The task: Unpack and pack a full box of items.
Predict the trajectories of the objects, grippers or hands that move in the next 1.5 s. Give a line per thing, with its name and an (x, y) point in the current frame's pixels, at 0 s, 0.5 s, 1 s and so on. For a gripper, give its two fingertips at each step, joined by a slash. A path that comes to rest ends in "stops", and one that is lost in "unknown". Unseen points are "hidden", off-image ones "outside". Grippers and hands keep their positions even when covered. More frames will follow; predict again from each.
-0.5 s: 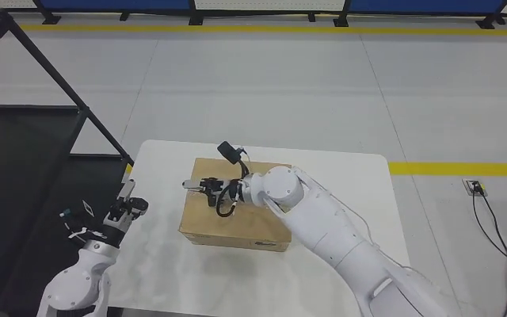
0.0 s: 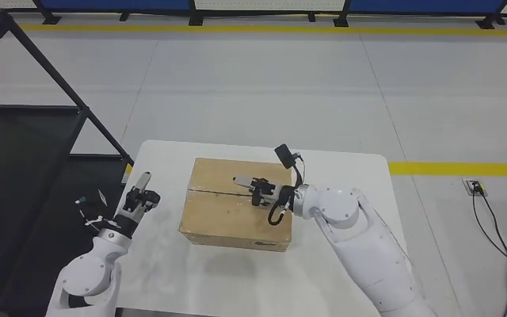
robot's left gripper: (153, 193)/(147, 172) (158, 189)/(155, 167) (163, 188)/(163, 166) (165, 187)/(165, 165)
robot's right gripper: (234, 177)/(255, 195) (269, 172)/(282, 196) (289, 176)/(296, 200) (290, 176)/(296, 200)

